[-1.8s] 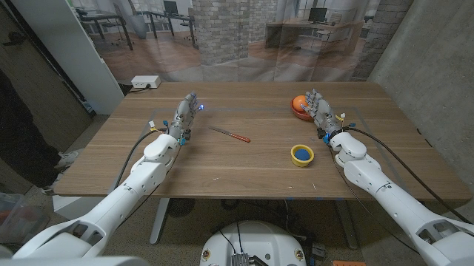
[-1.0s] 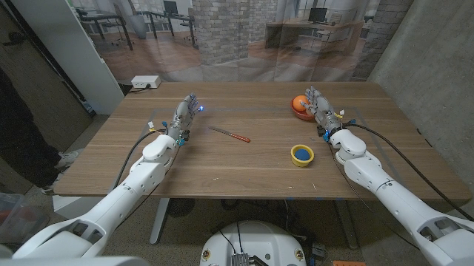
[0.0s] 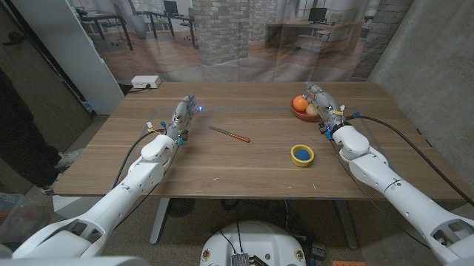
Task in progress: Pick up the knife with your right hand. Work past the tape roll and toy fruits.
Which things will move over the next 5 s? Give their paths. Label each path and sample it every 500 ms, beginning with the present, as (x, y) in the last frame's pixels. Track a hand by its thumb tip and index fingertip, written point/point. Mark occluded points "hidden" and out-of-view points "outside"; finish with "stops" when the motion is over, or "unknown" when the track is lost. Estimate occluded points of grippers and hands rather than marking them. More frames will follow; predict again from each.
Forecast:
right robot hand: (303, 97)/(307, 83) (302, 92)/(304, 78) (299, 86)/(301, 73) (295, 81)/(297, 68) (288, 77)/(290, 64) (280, 74)/(283, 61) (271, 77)/(274, 62) (262, 81)/(264, 64) (255, 85)/(257, 69) (250, 90)/(252, 74) (249, 96)/(250, 80)

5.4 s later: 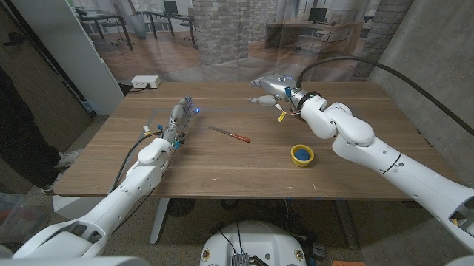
right robot hand: (249, 100)/(250, 84) (249, 105)/(250, 88) (250, 109)/(250, 93) (250, 112)/(250, 97) (249, 115)/(250, 101) (248, 118)/(250, 104) (248, 121)/(250, 107) (247, 124)/(248, 110) (245, 127)/(247, 113) (243, 130)/(245, 115) (242, 132)/(243, 117)

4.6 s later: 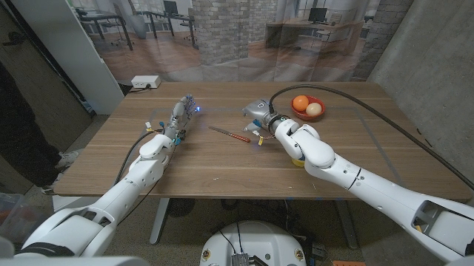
right robot hand: (243, 130)/(244, 115) (241, 132)/(242, 117) (241, 134)/(241, 120) (241, 137)/(240, 123) (241, 139)/(239, 126) (241, 140)/(239, 128) (241, 141)/(239, 129) (241, 141)/(239, 130) (241, 141)/(240, 132) stops

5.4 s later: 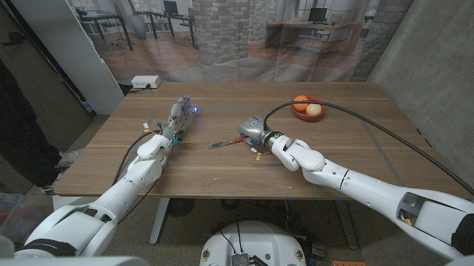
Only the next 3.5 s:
knife with wooden handle: (228, 143) (227, 140) (226, 138) (225, 135) (225, 130) (225, 126) (225, 121) (224, 117)
right robot hand: (244, 140)/(241, 135) (245, 137)/(240, 132) (245, 134)/(240, 129) (245, 130)/(240, 126) (246, 126)/(241, 122) (246, 122)/(242, 117) (246, 118)/(242, 113) (245, 114)/(241, 108)

